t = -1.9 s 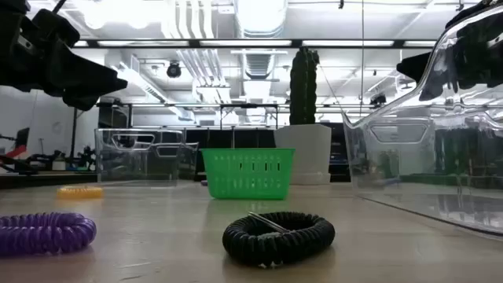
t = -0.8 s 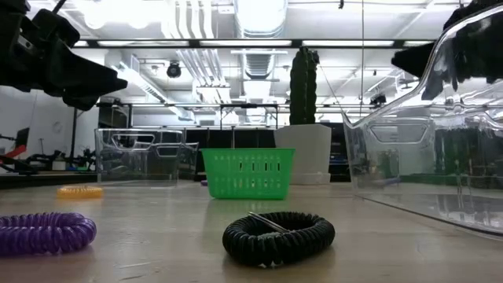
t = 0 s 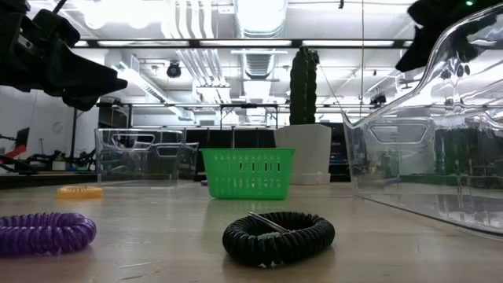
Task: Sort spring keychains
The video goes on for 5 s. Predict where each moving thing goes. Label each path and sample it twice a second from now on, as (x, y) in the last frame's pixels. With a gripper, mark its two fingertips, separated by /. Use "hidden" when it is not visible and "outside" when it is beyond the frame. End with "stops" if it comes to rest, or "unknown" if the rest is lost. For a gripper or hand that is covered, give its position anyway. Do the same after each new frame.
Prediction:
robot's left gripper: (124, 97)/(116, 91) (125, 94)/(117, 88) (124, 97)/(117, 90) (124, 98)/(117, 91) (124, 98)/(116, 92) (124, 98)/(116, 92) (124, 98)/(116, 91) (124, 97)/(117, 90) (124, 94)/(119, 82) (129, 67)/(124, 49) (132, 54)/(127, 36)
robot's right gripper: (396, 69)/(399, 71) (378, 107)/(391, 110) (361, 141)/(374, 145) (371, 168)/(383, 168) (370, 185)/(382, 183) (370, 186)/(378, 185) (377, 186)/(377, 186) (367, 165)/(367, 165) (336, 60)/(336, 60) outside (263, 22)/(263, 22)

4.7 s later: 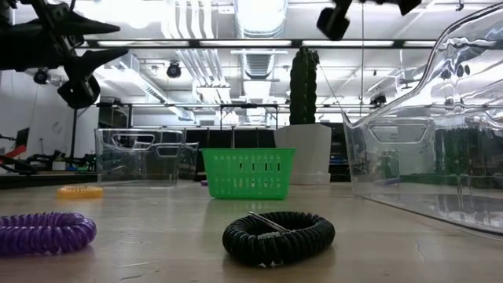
black spring keychain: hidden hidden hidden (213, 28) (214, 29) (216, 30) (217, 30) (218, 30) (219, 31) (210, 53) (184, 106)
robot's left gripper: (130, 61)/(125, 43) (136, 49)/(132, 30) (159, 36)/(158, 19) (185, 28)/(190, 16) (207, 31)/(214, 22) (203, 37)/(211, 30) (208, 46)/(216, 39) (212, 47)/(219, 40) (218, 43)/(219, 42) (216, 49)/(217, 49) (174, 114)/(175, 114)
robot's right gripper: outside (245, 42)/(245, 42) (225, 50)/(225, 50) (221, 34)/(221, 34) (223, 35)/(223, 35) (229, 33)/(229, 33) (226, 29)/(226, 29) (227, 29)/(227, 29) (227, 29)/(227, 29) (239, 38)/(242, 37) (306, 61)/(309, 59)

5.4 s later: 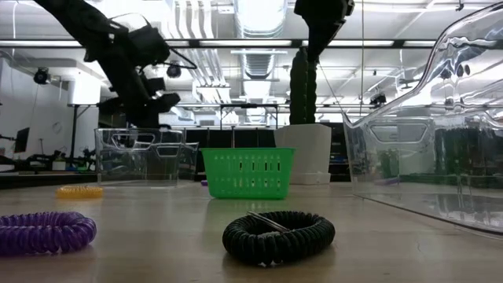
black spring keychain: (160, 149) (158, 169) (157, 177) stops
robot's left gripper: (157, 135)/(157, 135) (154, 164)/(155, 164) (152, 169)/(154, 170) (150, 168)/(154, 169) (150, 169)/(155, 170) (164, 127)/(168, 127) (161, 69)/(162, 65) (145, 44)/(143, 36) (62, 103)/(59, 96) outside outside
robot's right gripper: (311, 61)/(314, 58) (311, 60)/(313, 58) (311, 60)/(313, 58) (311, 60)/(313, 58) (311, 60)/(313, 58) (313, 58)/(315, 56) (339, 47)/(341, 46) (347, 29)/(347, 32) (359, 67)/(359, 72) (356, 64)/(356, 68) (356, 64)/(356, 68)

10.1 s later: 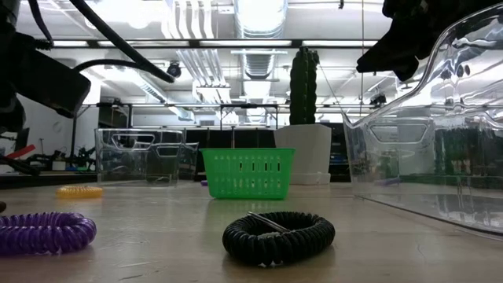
brown spring keychain: (0, 207) hidden hidden hidden hidden (160, 103) (159, 141) (158, 164) (157, 168) (157, 169) (157, 175)
robot's left gripper: outside (93, 68)/(93, 68) outside outside (182, 15)/(182, 15) (156, 91)/(156, 91) (154, 132)/(154, 132) (147, 156)/(147, 156) (146, 160)/(147, 161) stops

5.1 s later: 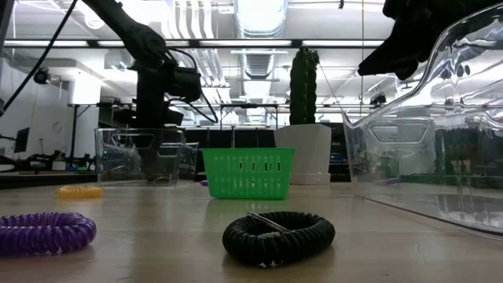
black spring keychain: (279, 238) (279, 238) (279, 238) (279, 238) (279, 238) (279, 238) (279, 238) (279, 238) (278, 238) (267, 236) (234, 225)
robot's left gripper: (144, 158)/(148, 160) (148, 134)/(155, 135) (155, 65)/(160, 56) outside outside (206, 43)/(212, 16) (253, 82)/(271, 59) (266, 121)/(294, 96) (260, 181)/(289, 163) (248, 208)/(278, 193) (201, 219)/(225, 213)
robot's right gripper: (359, 70)/(358, 74) (359, 70)/(358, 73) (359, 70)/(358, 73) (357, 64)/(356, 68) (354, 38)/(352, 43) (355, 39)/(352, 44) (355, 40)/(353, 45) stops

